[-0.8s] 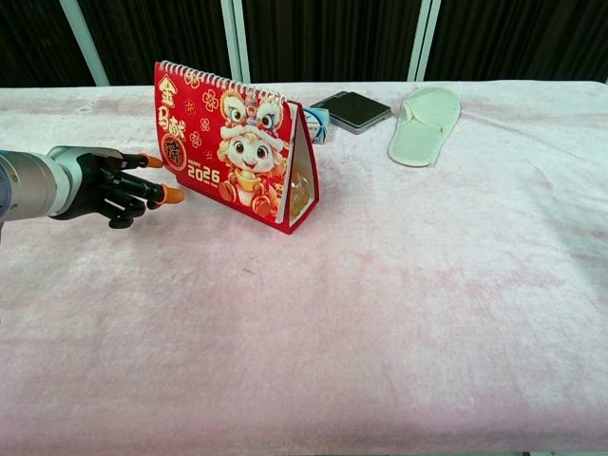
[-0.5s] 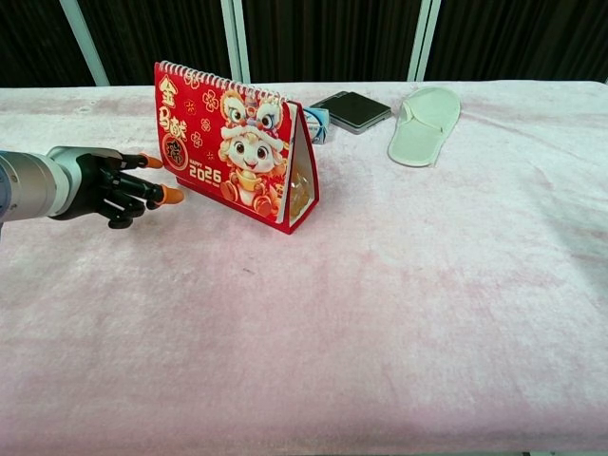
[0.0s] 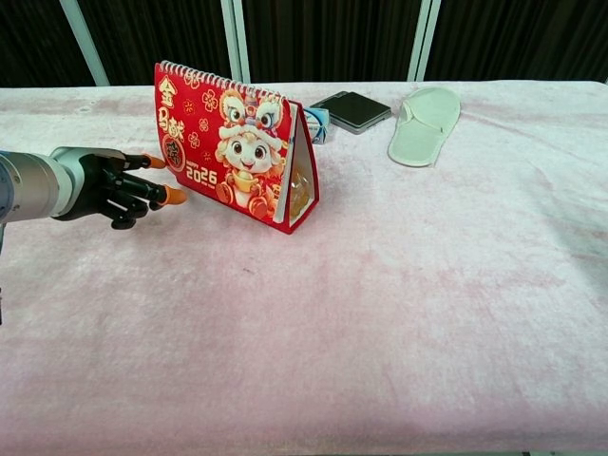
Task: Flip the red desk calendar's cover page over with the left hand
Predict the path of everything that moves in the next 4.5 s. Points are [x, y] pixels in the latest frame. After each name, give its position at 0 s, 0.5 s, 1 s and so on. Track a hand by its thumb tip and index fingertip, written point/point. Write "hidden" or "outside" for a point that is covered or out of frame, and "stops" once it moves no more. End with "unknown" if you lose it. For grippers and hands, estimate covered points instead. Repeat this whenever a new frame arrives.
red desk calendar cover page: [220, 142] [219, 142] [226, 123] [180, 74] [215, 41] [256, 35] [261, 65] [259, 80] stops
left robot hand: [186, 198]/[165, 165] [190, 200]/[170, 167] [223, 208]/[202, 166] [236, 155]/[239, 117] [247, 84]/[247, 36] [235, 96]/[254, 13] [200, 133]/[238, 42] [189, 118]/[218, 28] [119, 70]/[131, 0] [8, 31]/[14, 0]

